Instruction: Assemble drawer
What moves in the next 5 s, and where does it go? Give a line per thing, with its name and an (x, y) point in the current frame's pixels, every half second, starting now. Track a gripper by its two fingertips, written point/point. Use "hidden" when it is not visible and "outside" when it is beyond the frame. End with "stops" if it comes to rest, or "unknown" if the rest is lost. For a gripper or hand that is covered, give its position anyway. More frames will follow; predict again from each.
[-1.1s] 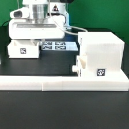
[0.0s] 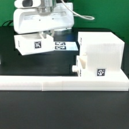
white drawer with knob: (34, 44) (39, 45) (45, 46) (50, 47) (54, 50) (60, 52) (63, 54) (66, 55) (69, 55) (69, 55) (72, 56)
robot gripper: (45, 40)/(48, 40) (46, 41)/(49, 40) (48, 42)/(50, 41) (48, 43)/(50, 42) (51, 46)/(52, 45) (55, 49)/(56, 47) (58, 51)/(58, 49) (59, 52)/(60, 50) (61, 53)/(62, 51) (62, 53)/(62, 51) (65, 53)/(65, 51)

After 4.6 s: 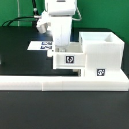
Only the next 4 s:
white drawer with knob: (69, 55) (73, 56) (75, 55) (75, 56) (75, 56) (75, 56) (75, 56) (93, 55) (96, 55)
robot gripper: (62, 53)/(62, 51) (66, 53)/(66, 51) (67, 56)/(67, 49) (67, 52)/(68, 43) (56, 41)/(58, 32) (42, 48)/(45, 39) (48, 57)/(52, 46) (68, 60)/(72, 49) (64, 62)/(68, 50)

